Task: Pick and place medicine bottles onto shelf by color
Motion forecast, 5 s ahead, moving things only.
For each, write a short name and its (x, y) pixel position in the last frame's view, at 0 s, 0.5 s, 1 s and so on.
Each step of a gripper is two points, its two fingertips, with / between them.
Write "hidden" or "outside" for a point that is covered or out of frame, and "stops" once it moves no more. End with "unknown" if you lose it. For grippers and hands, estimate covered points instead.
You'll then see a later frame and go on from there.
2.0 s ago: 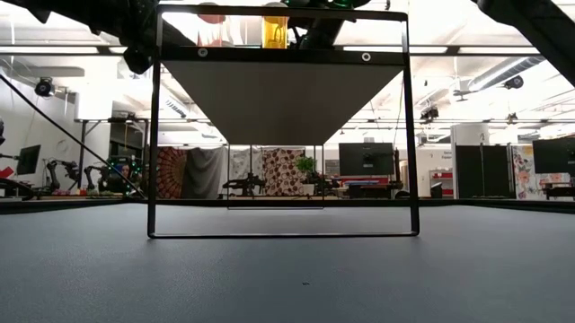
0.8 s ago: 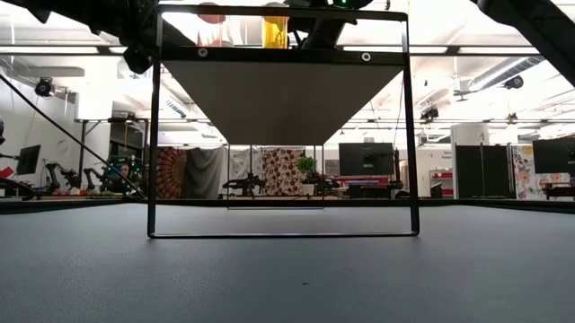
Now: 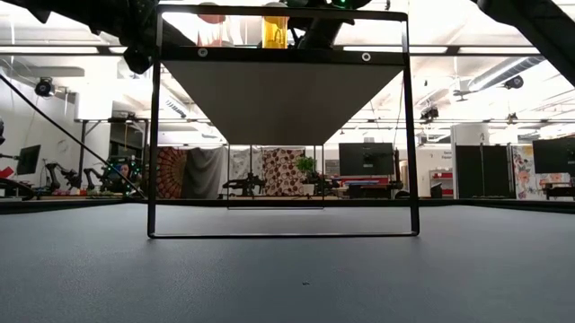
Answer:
robot's left gripper: (191, 46)/(191, 46) (191, 46)/(191, 46) (190, 46)/(190, 46) (190, 47)/(190, 47) (191, 48)/(191, 48) (190, 47)/(190, 47) (190, 37)/(190, 37) (192, 40)/(192, 40) (195, 43)/(195, 43) (195, 43)/(195, 43) (195, 28)/(195, 28)
robot's right gripper: (276, 109)/(276, 109) (283, 113)/(283, 113) (278, 118)/(278, 118) (280, 123)/(280, 123) (274, 121)/(274, 121) (280, 103)/(280, 103) (267, 52)/(267, 52) (289, 62)/(289, 62) (285, 76)/(285, 76) (287, 78)/(287, 78) (272, 38)/(272, 38)

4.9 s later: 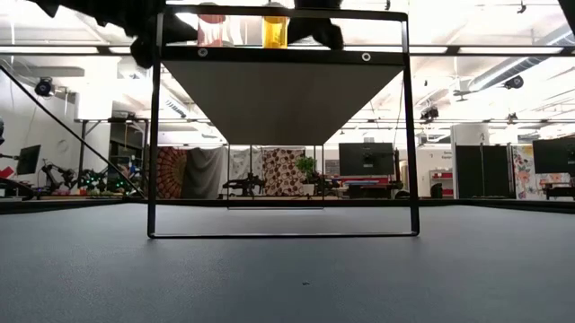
robot's left gripper: (196, 38)/(196, 38) outside outside outside outside (118, 27)/(118, 27) (121, 41)/(121, 41) (123, 47)/(123, 47) stops
robot's right gripper: (278, 50)/(278, 50) (268, 2)/(268, 2) (280, 11)/(280, 11) (324, 3)/(324, 3) (377, 16)/(377, 16) (406, 37)/(406, 37) (424, 23)/(424, 23) (422, 37)/(422, 37) (439, 99)/(439, 99) (432, 97)/(432, 97) (432, 98)/(432, 98)

